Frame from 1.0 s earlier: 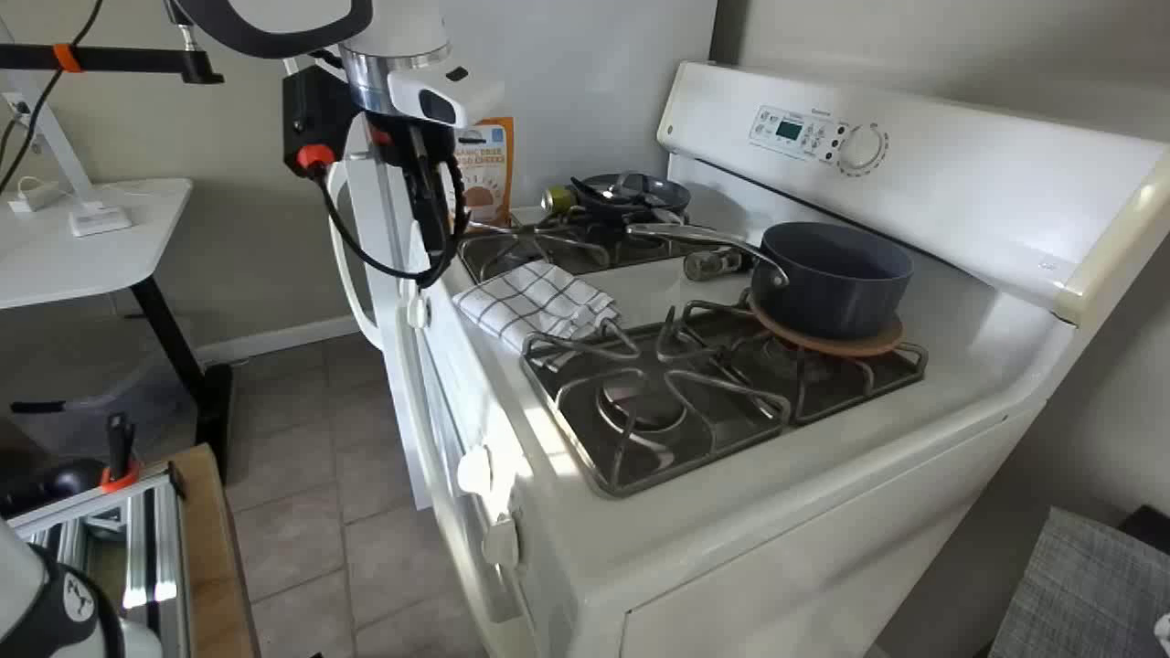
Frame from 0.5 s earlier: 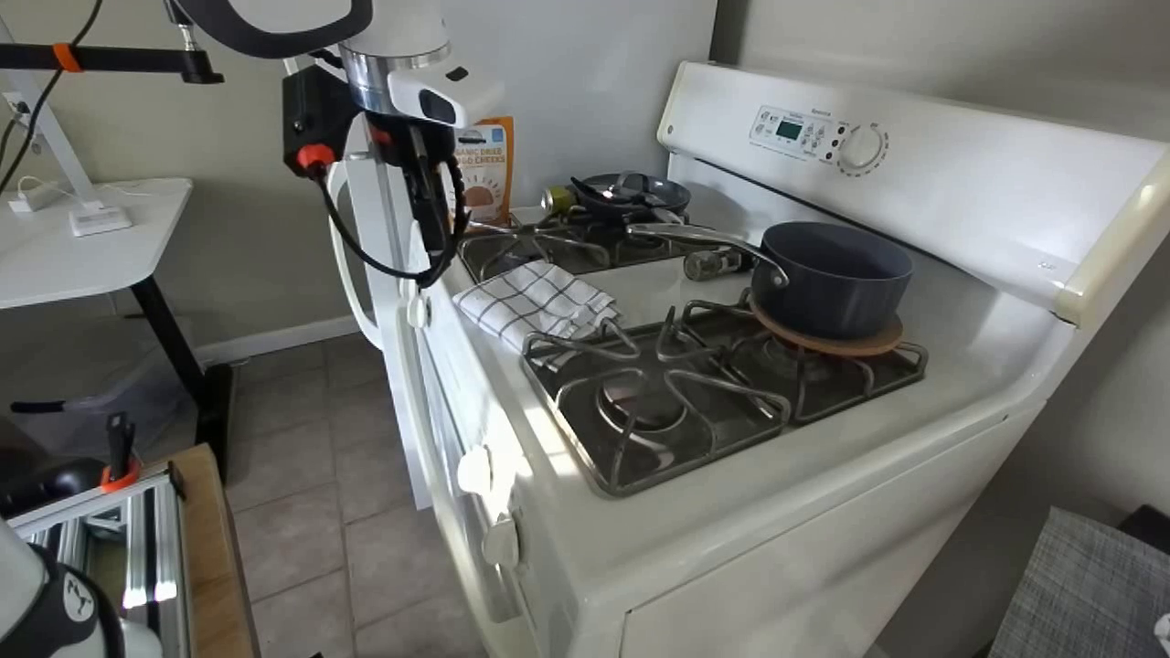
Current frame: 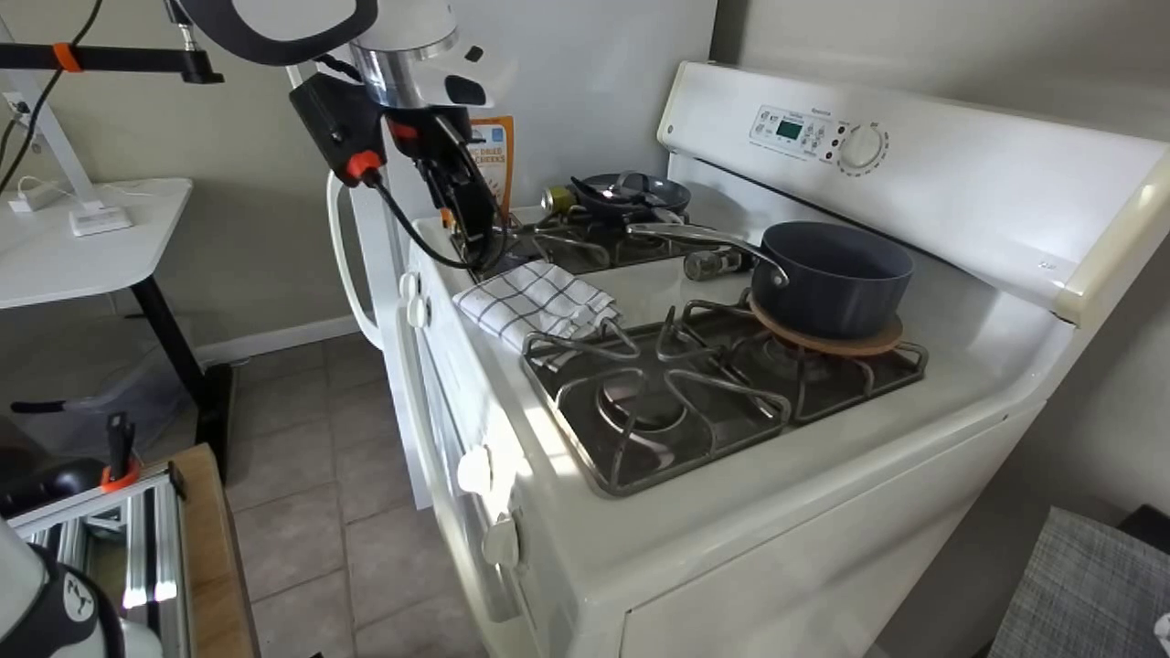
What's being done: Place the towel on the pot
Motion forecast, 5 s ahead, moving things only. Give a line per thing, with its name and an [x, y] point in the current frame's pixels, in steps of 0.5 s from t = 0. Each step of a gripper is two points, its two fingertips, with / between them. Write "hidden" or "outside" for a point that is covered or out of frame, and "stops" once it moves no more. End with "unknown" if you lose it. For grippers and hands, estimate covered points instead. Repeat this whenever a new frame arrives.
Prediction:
white checkered towel: [536, 305] [536, 305] [536, 305] [536, 305] [536, 305] [536, 306] [519, 296] [487, 274] [461, 250] [478, 206] [509, 160]
black robot gripper: [461, 250]/[484, 278] [459, 248]/[527, 275] [454, 257]/[531, 278] [447, 272]/[515, 283] [453, 287]/[516, 291] [477, 297]/[511, 303] [476, 284]/[491, 291] [449, 253]/[461, 257] [430, 218]/[439, 222] [456, 166]/[466, 170] [494, 113]/[505, 117]

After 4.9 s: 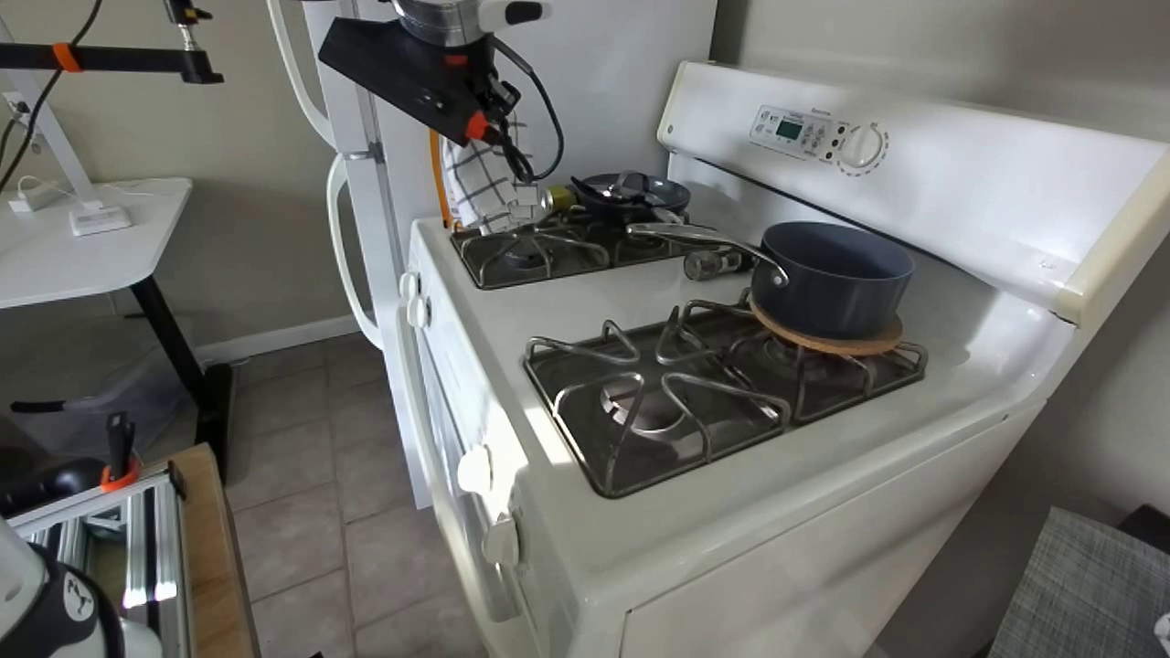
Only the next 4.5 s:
white checkered towel: [490, 174] [565, 123] [696, 117] [784, 144] [855, 164] [1008, 161] [942, 189] [875, 217] [831, 235] [823, 236]
black robot gripper: [475, 128]/[486, 132] [548, 76]/[559, 79] [676, 67]/[686, 69] [763, 89]/[772, 91] [837, 108]/[846, 110] [980, 91]/[991, 91] [894, 132]/[912, 135] [808, 174]/[833, 180] [745, 194]/[787, 191] [726, 185]/[788, 166]

